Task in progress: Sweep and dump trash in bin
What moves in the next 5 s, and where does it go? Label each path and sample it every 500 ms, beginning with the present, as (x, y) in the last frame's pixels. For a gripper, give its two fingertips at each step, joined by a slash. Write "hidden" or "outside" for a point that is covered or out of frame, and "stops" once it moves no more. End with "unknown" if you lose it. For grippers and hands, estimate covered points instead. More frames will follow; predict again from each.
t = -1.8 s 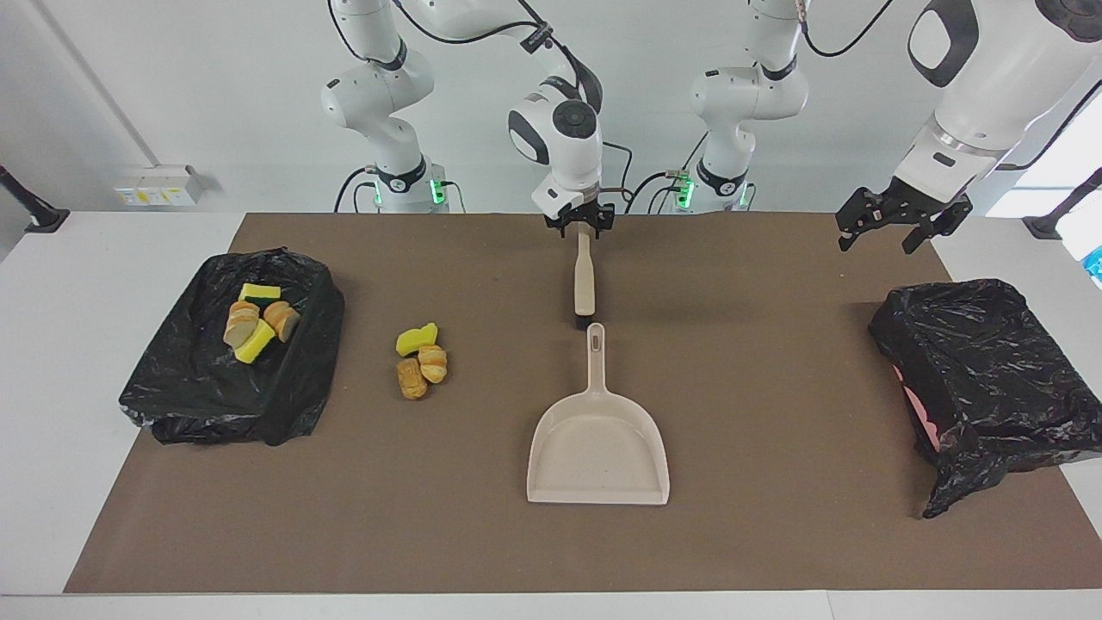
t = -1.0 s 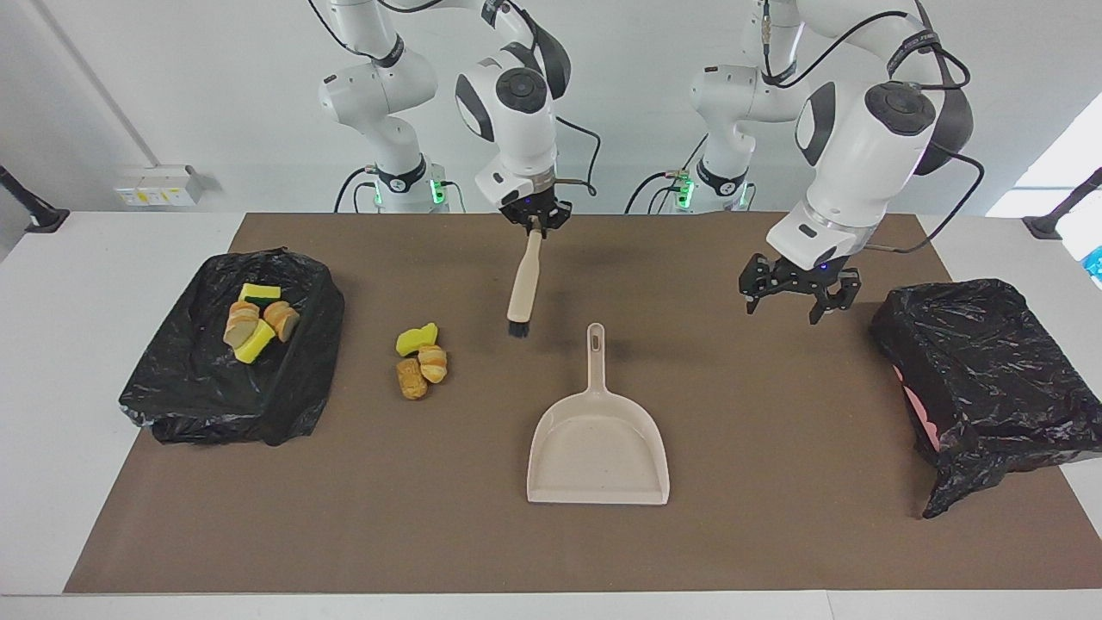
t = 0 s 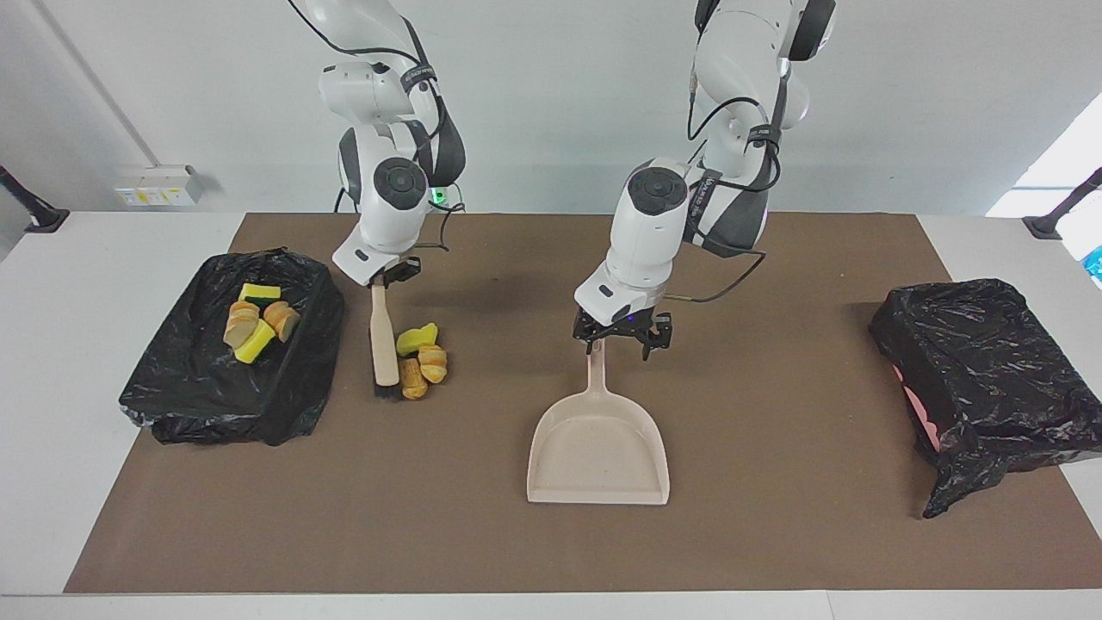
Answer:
beige hand brush: (382, 341) (415, 341) (403, 317) (392, 312) (409, 324) (434, 331) (456, 328) (489, 327) (540, 313) (566, 310) (552, 309)
beige dustpan: (598, 441) (598, 441) (598, 441) (602, 439) (615, 416) (628, 383) (628, 350) (616, 331) (600, 323) (589, 326) (592, 335)
yellow sponge: (415, 338) (442, 331) (448, 329) (449, 329) (450, 329) (463, 326) (484, 323) (515, 318) (561, 301) (584, 304) (582, 308)
striped bread roll: (432, 362) (466, 357) (474, 356) (475, 356) (475, 356) (482, 356) (497, 354) (529, 349) (582, 332) (598, 333) (602, 340)
brown bread piece: (411, 379) (441, 370) (451, 369) (453, 369) (453, 369) (459, 369) (475, 368) (509, 366) (557, 359) (575, 365) (582, 372)
robot's left gripper: (592, 351)/(643, 357) (572, 359)/(622, 363) (576, 366)/(616, 368) (592, 366)/(608, 367) (635, 346)/(652, 349) (675, 318)/(688, 328) (681, 287)/(691, 298) (674, 289)/(682, 300) (660, 290)/(664, 301) (652, 302)/(655, 314) (655, 308)/(660, 320)
robot's right gripper: (369, 284)/(383, 284) (406, 286)/(419, 285) (403, 259)/(416, 259) (384, 250)/(397, 252) (400, 274)/(413, 275) (433, 280)/(445, 281) (456, 276)/(468, 277) (485, 281)/(497, 281) (543, 265)/(555, 265) (563, 264)/(575, 263) (537, 255)/(549, 252)

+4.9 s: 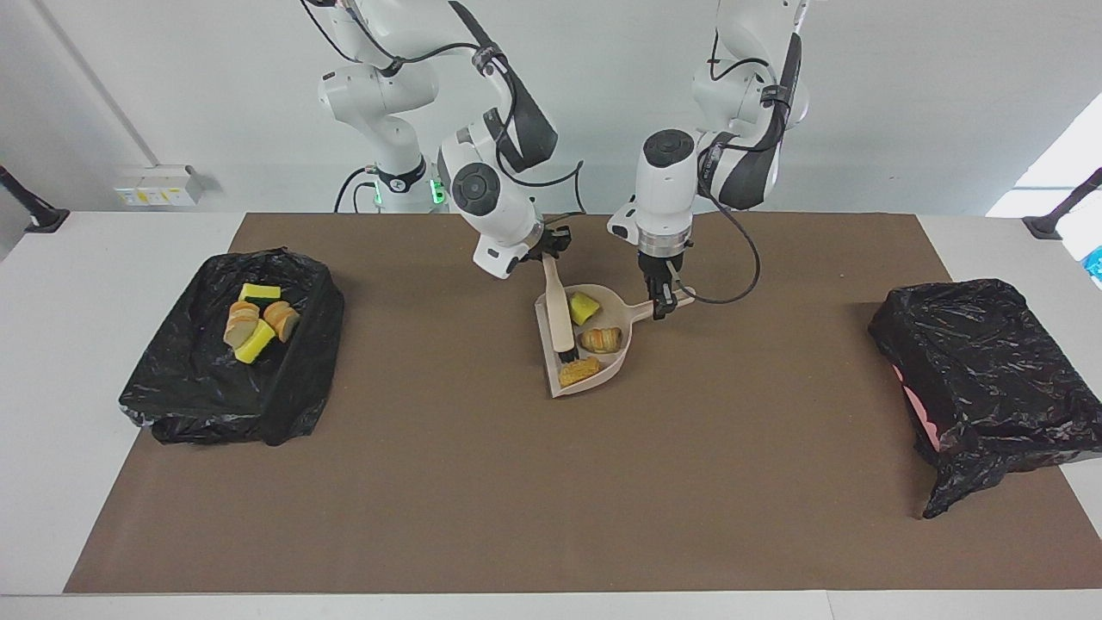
beige hand brush: (558, 310) (532, 305) (506, 300) (521, 287) (541, 282) stops
beige dustpan: (589, 334) (600, 338) (611, 341) (670, 339) (762, 326) (849, 310) (936, 291) (996, 323) (1042, 343) (1064, 341) (1078, 328)
yellow sponge: (582, 307) (584, 313) (585, 320) (642, 315) (731, 300) (821, 287) (909, 272) (968, 305) (1002, 331) (994, 342) (992, 347)
striped bread roll: (599, 339) (610, 343) (622, 346) (682, 343) (772, 331) (859, 317) (947, 300) (1008, 328) (1030, 356) (1006, 386) (1007, 412)
brown bread piece: (579, 370) (592, 376) (606, 382) (670, 385) (764, 375) (854, 360) (943, 340) (1002, 369) (1019, 405) (992, 433) (994, 434)
robot's left gripper: (654, 307)/(658, 318) (660, 310)/(665, 322) (679, 315)/(684, 327) (746, 308)/(753, 322) (841, 294)/(850, 309) (930, 283)/(940, 298) (1028, 262)/(1040, 276) (1100, 277)/outside outside outside outside
robot's right gripper: (543, 258)/(555, 255) (512, 252)/(524, 248) (498, 246)/(511, 245) (521, 241)/(533, 241) (535, 240)/(547, 240) (535, 239)/(546, 238) (532, 238)/(556, 237) (526, 250)/(569, 249) (472, 281)/(522, 283) (440, 288)/(492, 291) (354, 278)/(410, 282)

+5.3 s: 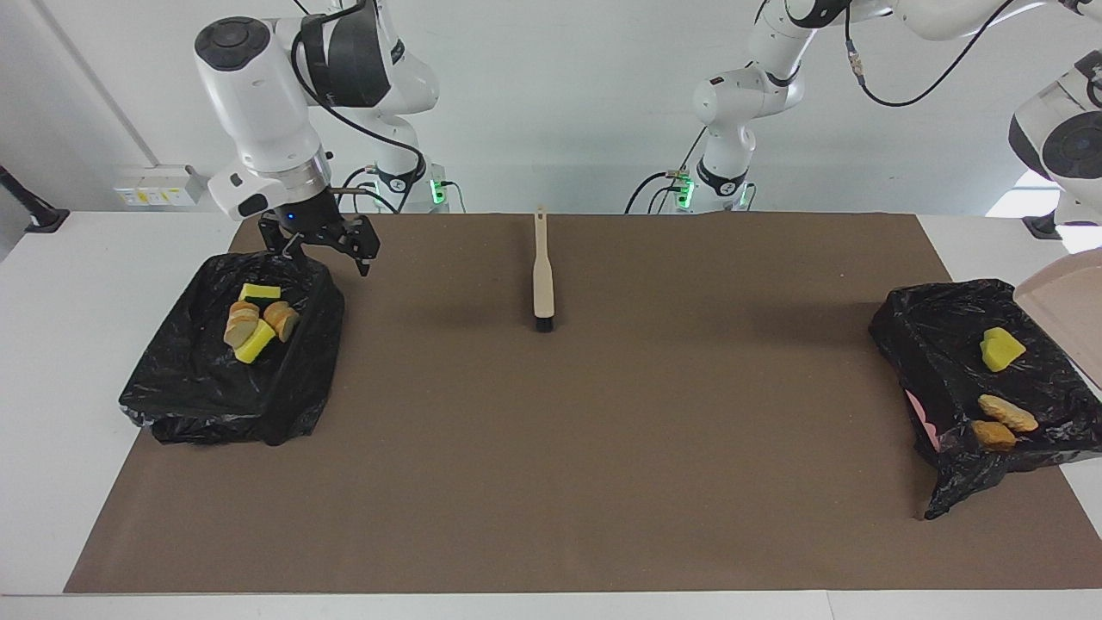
beige dustpan: (1088, 315) (1085, 313) (912, 365) (868, 382) (796, 392) (685, 386) (604, 400) (573, 405) (560, 421) stops
robot's left gripper: outside (1077, 259)/(1095, 273) (964, 285)/(984, 295) (890, 298)/(910, 305) (795, 306)/(814, 308) (681, 296)/(699, 298) (602, 326)/(619, 328) (571, 325)/(587, 327) (558, 349)/(577, 351) (588, 340)/(639, 339) (675, 366)/(724, 356)
robot's right gripper: (302, 266)/(360, 271) (250, 253)/(310, 254) (250, 249)/(309, 252) (242, 203)/(304, 206) stops

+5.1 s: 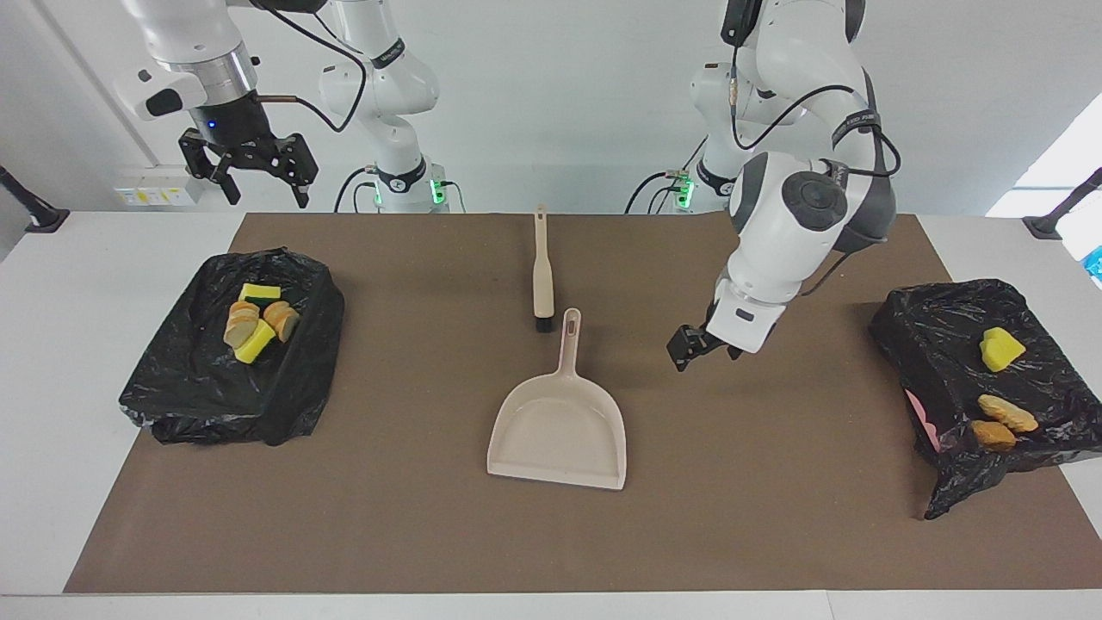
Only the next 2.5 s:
robot's left gripper: (690, 367)/(739, 355) (800, 357)/(848, 347) (852, 298)/(908, 300) (857, 254)/(915, 255) (860, 242)/(919, 244) (861, 237)/(922, 242)

